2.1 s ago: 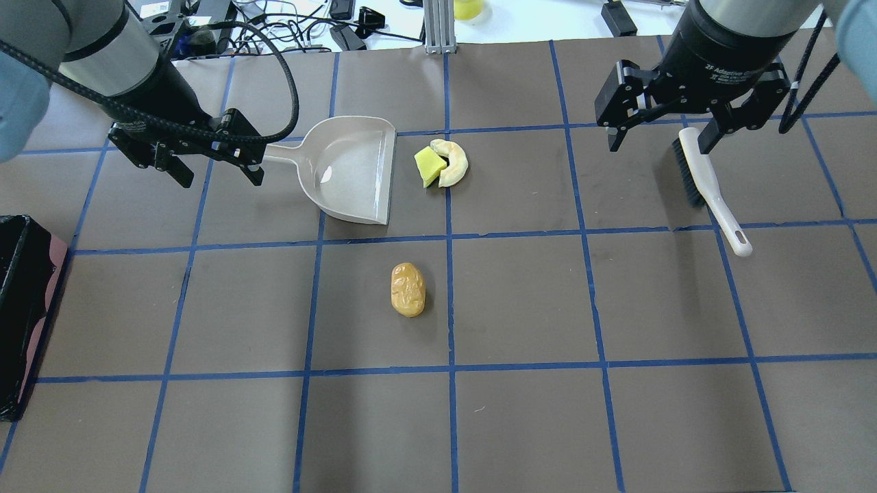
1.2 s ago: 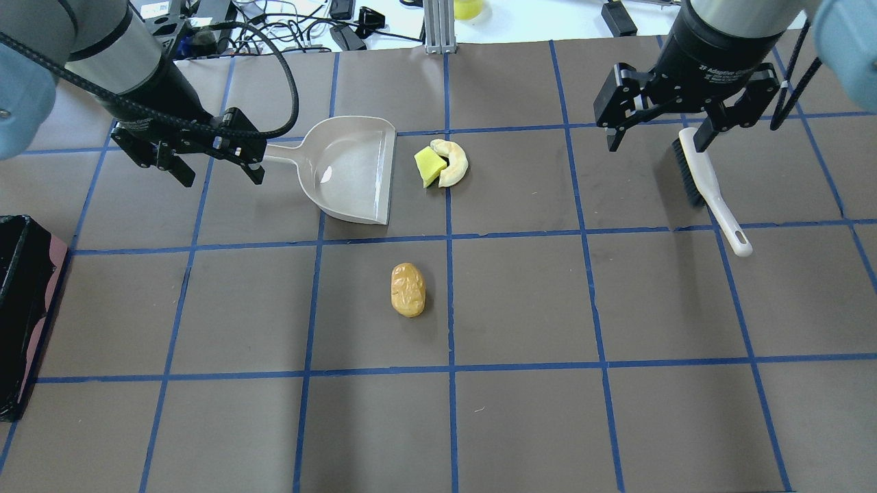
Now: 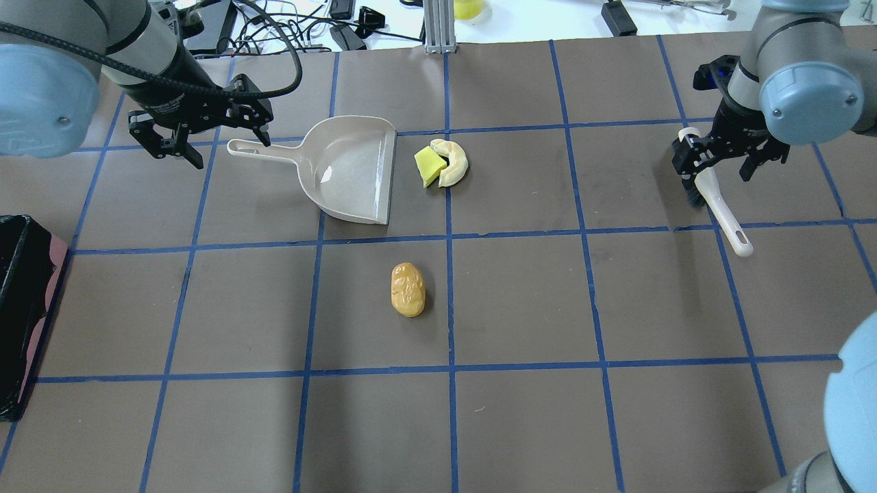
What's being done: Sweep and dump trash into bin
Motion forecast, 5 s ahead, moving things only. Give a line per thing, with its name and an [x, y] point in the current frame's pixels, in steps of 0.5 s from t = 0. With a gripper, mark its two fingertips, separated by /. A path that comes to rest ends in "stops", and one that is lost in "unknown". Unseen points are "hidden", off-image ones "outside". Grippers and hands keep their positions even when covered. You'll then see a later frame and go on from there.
white hand brush with black bristles: [710, 185] [710, 185] [710, 185] [702, 177] [688, 163] [673, 148] [631, 147] [558, 164] [536, 169] [530, 170] [527, 170]
robot's left gripper: [206, 165]/[267, 143] [212, 152]/[262, 112] [228, 149]/[259, 101] [246, 152]/[266, 107] [258, 149]/[274, 108] [265, 163]/[280, 125] [261, 167]/[276, 131] [270, 162]/[278, 142] [272, 158]/[277, 145] stops
robot's right gripper: [689, 188]/[743, 180] [703, 229]/[753, 222] [714, 241]/[758, 233] [724, 243]/[745, 239] [728, 238]/[744, 236] [726, 210]/[743, 207] [637, 202]/[654, 199] [561, 222]/[577, 220] [539, 226]/[554, 224] stops

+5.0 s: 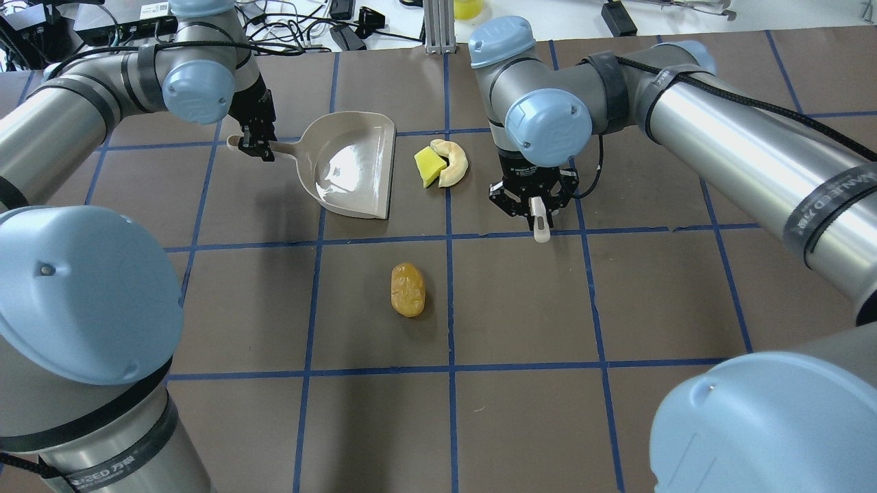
white hand brush with black bristles: [528, 170] [500, 168] [474, 167] [465, 169] [459, 172] [437, 182] [408, 187] [377, 184] [378, 170] [402, 156] [459, 178]
yellow sponge piece: [429, 166] [429, 166] [429, 166] [429, 166] [427, 166] [408, 164] hidden [337, 153] [330, 148] [331, 146] [332, 155]
pale curved pastry: [452, 162] [452, 162] [452, 162] hidden hidden hidden hidden hidden hidden [359, 153] [359, 163]
robot's right gripper: [534, 227]/[550, 225] [513, 225]/[528, 224] [479, 225]/[494, 224] [471, 227]/[485, 226] [466, 230]/[480, 229] [443, 239]/[457, 239] [406, 243]/[420, 244] [366, 239]/[379, 241] [358, 232]/[372, 233] [403, 217]/[418, 217] [473, 223]/[489, 221]

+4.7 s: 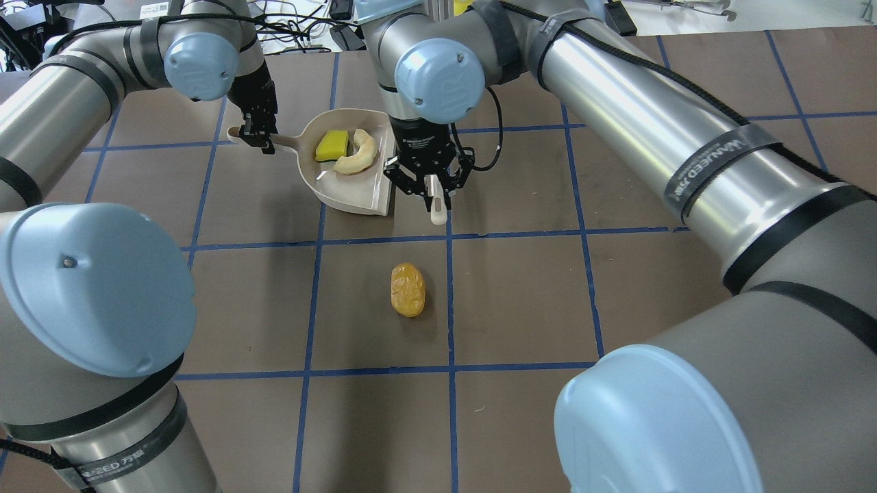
beige dustpan: [341, 159] [341, 178] [338, 197] [330, 220] [323, 245] [323, 260] [324, 265] stops
white hand brush with black bristles: [423, 148] [486, 201] [517, 256] [523, 285] [523, 286] [522, 284] [519, 283] [507, 286] [485, 297] [441, 326] [413, 324]
yellow sponge piece: [332, 145] [332, 162] [329, 181] [322, 202] [315, 225] [315, 239] [316, 245] stops
pale curved pastry: [359, 153] [359, 171] [357, 190] [349, 212] [343, 235] [343, 249] [344, 254] stops
robot's left gripper: [270, 155]/[274, 143] [269, 170]/[274, 158] [265, 187]/[270, 174] [255, 210]/[261, 197] [245, 234]/[252, 220] [244, 253]/[251, 239] [246, 258]/[251, 243] stops
robot's right gripper: [433, 210]/[448, 209] [496, 249]/[512, 246] [529, 324]/[547, 322] [533, 342]/[551, 340] [533, 342]/[551, 339] [531, 340]/[549, 336] [529, 339]/[547, 336] [516, 335]/[533, 333] [472, 352]/[488, 354] [418, 386]/[433, 391] [390, 381]/[405, 386]

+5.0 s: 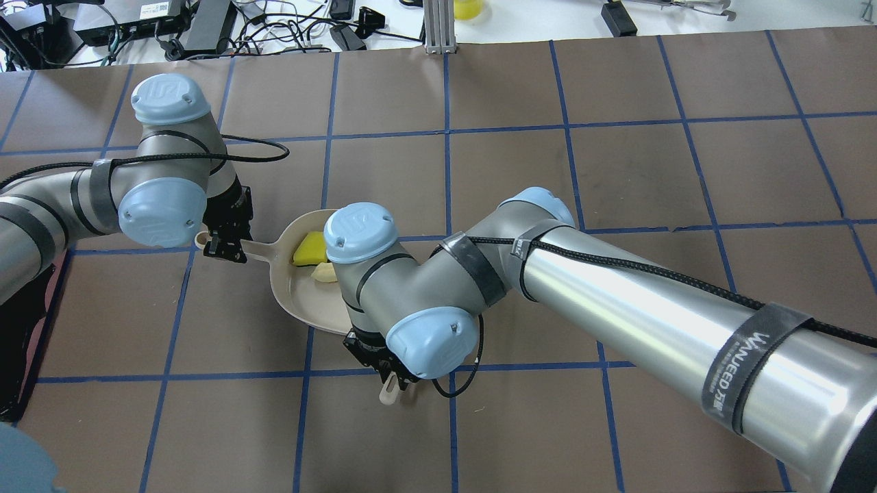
beige dustpan: [319, 270] [319, 270] [319, 268] [319, 266] [322, 261] [330, 244] [324, 208] [277, 182] [206, 181] [136, 214] [65, 248]
white hand brush with black bristles: [414, 325] [384, 312] [358, 296] [348, 289] [357, 289] [412, 260] [528, 242] [641, 229] [687, 197] [706, 164] [715, 173]
yellow sponge piece: [312, 249] [310, 250] hidden hidden hidden [325, 226] [315, 192] [267, 167] [202, 163] [133, 190] [60, 221]
pale curved pastry: [340, 259] hidden hidden hidden hidden [341, 235] [332, 202] [286, 176] [220, 175] [151, 204] [76, 236]
golden-brown potato: hidden hidden hidden [317, 230] hidden [316, 211] [303, 179] [254, 151] [187, 146] [117, 174] [41, 206]
robot's left gripper: [243, 262]/[248, 248] [242, 262]/[248, 247] [242, 260]/[248, 245] [242, 258]/[247, 243] [243, 255]/[249, 240] [254, 242]/[259, 227] [246, 216]/[249, 200] [196, 190]/[201, 174] [123, 186]/[132, 169] [47, 211]/[59, 194] outside
robot's right gripper: [391, 381]/[405, 386] [364, 368]/[379, 372] [334, 356]/[349, 358] [333, 353]/[348, 354] [354, 354]/[370, 355] [418, 329]/[435, 329] [542, 308]/[560, 306] [657, 299]/[676, 297] [705, 264]/[723, 261] [726, 224]/[742, 221] [737, 232]/[753, 230]

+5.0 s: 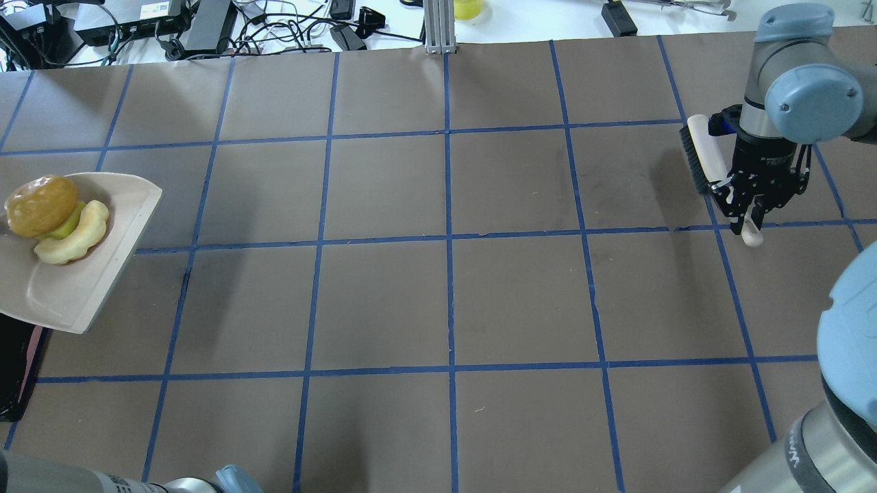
beige dustpan: [66, 248] [13, 268] [4, 264] hidden hidden hidden hidden hidden hidden hidden hidden
yellow sponge piece: [60, 220] [6, 223] hidden hidden hidden hidden hidden hidden hidden hidden hidden
pale curved pastry: [77, 236] [19, 250] hidden hidden hidden hidden hidden hidden hidden hidden hidden
golden-brown potato: [41, 205] [4, 213] hidden hidden hidden hidden hidden hidden hidden hidden hidden
robot's right gripper: [737, 232]/[753, 230] [736, 241]/[752, 239] [735, 241]/[750, 238] [730, 240]/[754, 236] [725, 228]/[772, 221] [745, 183]/[811, 176] [742, 166]/[820, 161] [695, 171]/[780, 165] [646, 181]/[731, 177] [618, 179]/[700, 179] [620, 139]/[704, 141]

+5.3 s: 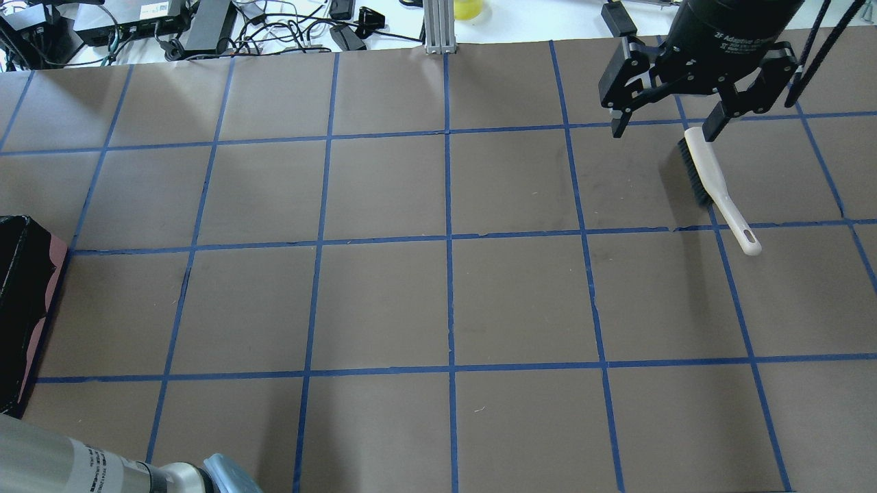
robot's right gripper: [618, 131]/[702, 135] [611, 111]/[692, 114] [608, 104]/[686, 106] stops

